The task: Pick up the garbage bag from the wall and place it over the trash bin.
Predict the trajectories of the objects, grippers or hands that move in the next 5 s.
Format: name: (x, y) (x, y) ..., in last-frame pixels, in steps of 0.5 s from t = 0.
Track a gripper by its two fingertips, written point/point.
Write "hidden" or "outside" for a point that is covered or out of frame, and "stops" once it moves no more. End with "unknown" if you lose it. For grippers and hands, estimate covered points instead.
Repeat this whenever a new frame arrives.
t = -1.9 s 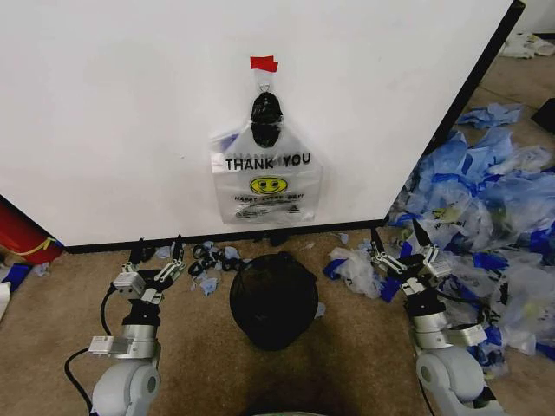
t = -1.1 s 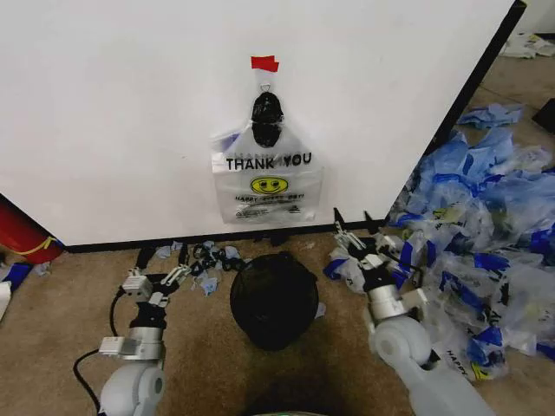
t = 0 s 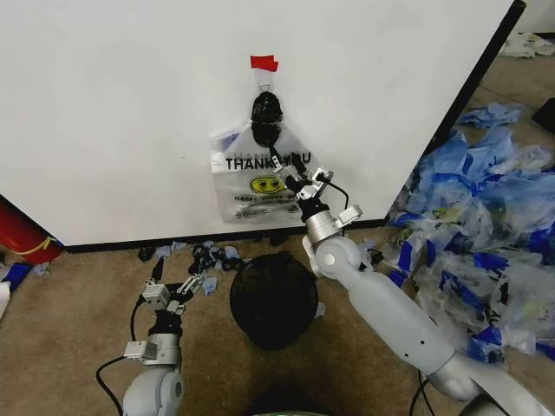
translucent garbage bag with blue handles: (267, 172) (267, 172) (265, 171) (266, 171) (265, 170) (266, 171) (267, 173) (269, 179) (275, 180) (283, 180) (290, 185)
robot's left gripper: (163, 257)/(196, 253) (163, 260)/(196, 255) (163, 262)/(196, 257) (168, 265)/(201, 260) (170, 266)/(203, 261) (170, 268)/(203, 263) (174, 266)/(206, 261) (171, 265)/(203, 261) (169, 264)/(202, 260) (161, 263)/(195, 259) (155, 261)/(189, 257)
robot's right gripper: (292, 151)/(273, 145) (276, 141)/(256, 135) (267, 135)/(247, 128) (272, 128)/(260, 123) (269, 124)/(267, 123) (268, 133)/(268, 133) (275, 157)/(275, 156) (275, 186)/(275, 186) (283, 221)/(283, 221) (288, 243)/(288, 243) (300, 251)/(300, 252)

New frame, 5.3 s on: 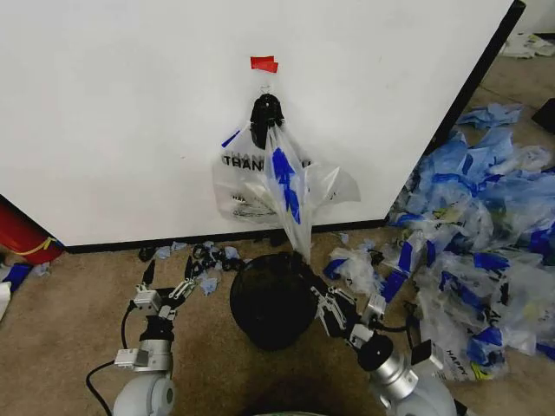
translucent garbage bag with blue handles: (294, 187) (294, 198) (292, 210) (298, 215) (297, 219) (286, 214) (280, 204) stops
robot's left gripper: (154, 261)/(189, 257) (152, 262)/(187, 258) (151, 262)/(187, 259) (152, 263)/(187, 260) (155, 265)/(190, 261) (158, 266)/(193, 262) (157, 261)/(192, 258) (212, 233)/(241, 231) (223, 229)/(253, 242) (224, 185)/(251, 197) (244, 218)/(271, 220)
robot's right gripper: (306, 273)/(306, 273) (307, 302)/(307, 302) (319, 318)/(319, 319) (328, 331)/(328, 331) (331, 346)/(330, 346) (323, 301)/(323, 301) (315, 260)/(315, 260) (304, 257)/(304, 257) (286, 262)/(286, 262) (287, 264)/(286, 265) (291, 261)/(291, 261)

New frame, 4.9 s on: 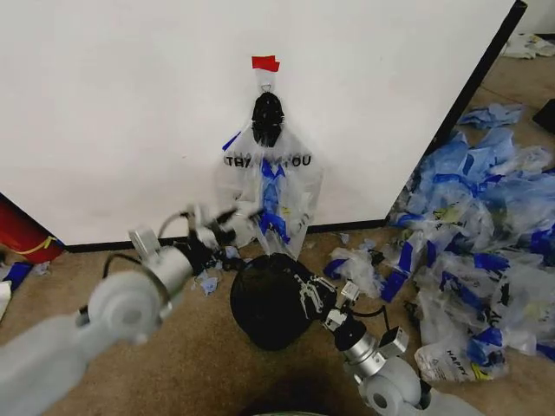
translucent garbage bag with blue handles: (276, 203) (276, 202) (276, 202) (277, 202) (279, 202) (278, 201) (267, 201) (260, 204) (253, 207) (242, 204) (235, 202)
robot's left gripper: (235, 205)/(261, 204) (249, 223)/(276, 235) (254, 227)/(280, 239) (264, 224)/(283, 232) (274, 225)/(278, 226) (270, 221)/(270, 221) (235, 214)/(235, 214) (231, 216)/(231, 216) (234, 217)/(234, 217) (223, 205)/(223, 205) (213, 206)/(213, 206)
robot's right gripper: (290, 262)/(290, 262) (288, 260)/(288, 260) (294, 258)/(293, 258) (295, 257)/(295, 257) (297, 255)/(297, 255) (299, 255)/(299, 255) (301, 251)/(301, 251) (311, 250)/(310, 251) (336, 225)/(321, 237) (351, 221)/(323, 243) (349, 216)/(318, 236)

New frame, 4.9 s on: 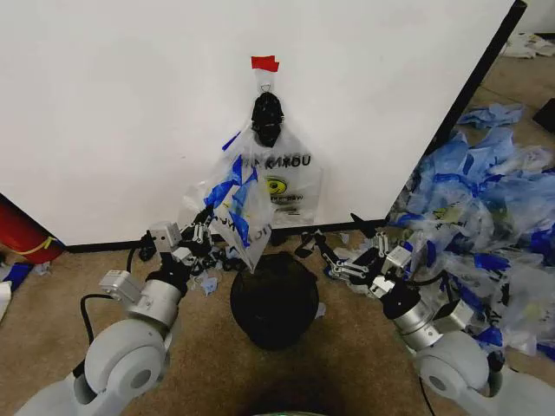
translucent garbage bag with blue handles: (234, 202) (239, 203) (245, 203) (245, 204) (244, 205) (244, 206) (243, 206) (243, 206) (245, 205) (247, 204) (251, 204)
robot's left gripper: (210, 206)/(210, 206) (217, 209)/(218, 209) (228, 209)/(229, 209) (230, 211)/(230, 211) (225, 215)/(225, 215) (224, 215)/(225, 215) (226, 217)/(226, 217) (226, 217)/(226, 217) (227, 220)/(228, 220) stops
robot's right gripper: (350, 216)/(320, 237) (351, 225)/(321, 252) (343, 221)/(312, 245) (333, 207)/(302, 222) (280, 204)/(251, 223) (275, 206)/(247, 225) (273, 204)/(245, 226) (268, 202)/(241, 227) (269, 205)/(245, 229) (268, 214)/(258, 225) (271, 222)/(271, 222)

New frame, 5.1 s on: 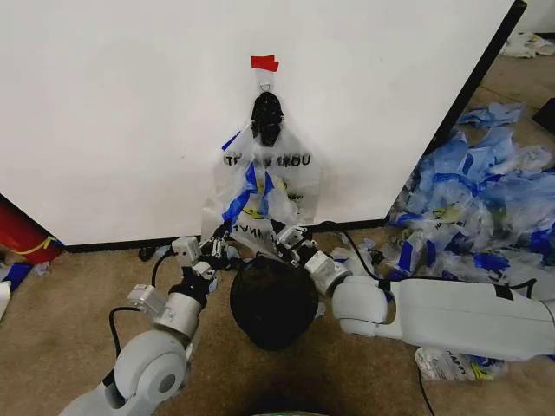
translucent garbage bag with blue handles: (253, 204) (259, 202) (267, 196) (270, 193) (271, 193) (272, 196) (273, 202) (273, 213) (274, 226) (278, 248) (277, 226)
robot's left gripper: (227, 221)/(228, 221) (225, 218)/(225, 218) (221, 215)/(221, 215) (213, 211)/(214, 211) (205, 205)/(206, 205) (203, 203)/(203, 203) (204, 217)/(204, 217) (207, 242)/(208, 242) (210, 259)/(210, 259) (212, 262)/(212, 262) (201, 238)/(202, 238)
robot's right gripper: (273, 221)/(273, 221) (293, 207)/(293, 208) (324, 200)/(324, 200) (337, 194)/(337, 194) (344, 194)/(344, 194) (350, 197)/(350, 197) (350, 206)/(350, 206) (349, 241)/(349, 241) (348, 263)/(348, 263) (345, 270)/(345, 270) (344, 231)/(344, 231)

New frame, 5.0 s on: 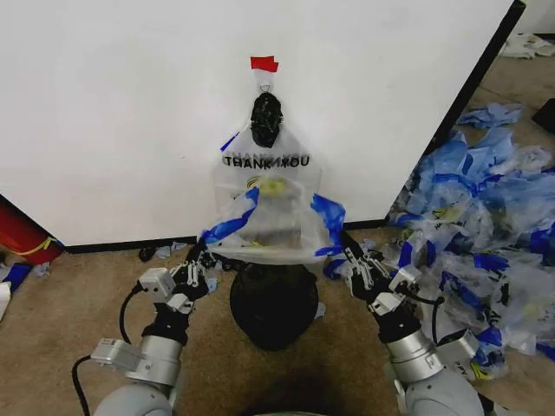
translucent garbage bag with blue handles: (277, 226) (274, 232) (269, 228) (267, 234) (265, 239) (264, 251) (265, 268) (265, 273) (264, 269) (269, 252) (272, 232)
robot's left gripper: (201, 238)/(202, 238) (201, 248)/(201, 248) (184, 244)/(184, 244) (188, 252)/(188, 252) (183, 259)/(183, 259) (187, 267)/(188, 267) (197, 280)/(197, 280) (197, 274)/(198, 273) (193, 275)/(193, 275) (192, 250)/(192, 250) (191, 232)/(191, 232)
robot's right gripper: (344, 231)/(344, 231) (338, 229)/(337, 229) (336, 218)/(336, 218) (333, 229)/(333, 229) (334, 232)/(334, 232) (332, 246)/(332, 246) (323, 278)/(323, 278) (320, 262)/(320, 262) (316, 254)/(316, 254) (327, 236)/(327, 236) (343, 225)/(343, 225)

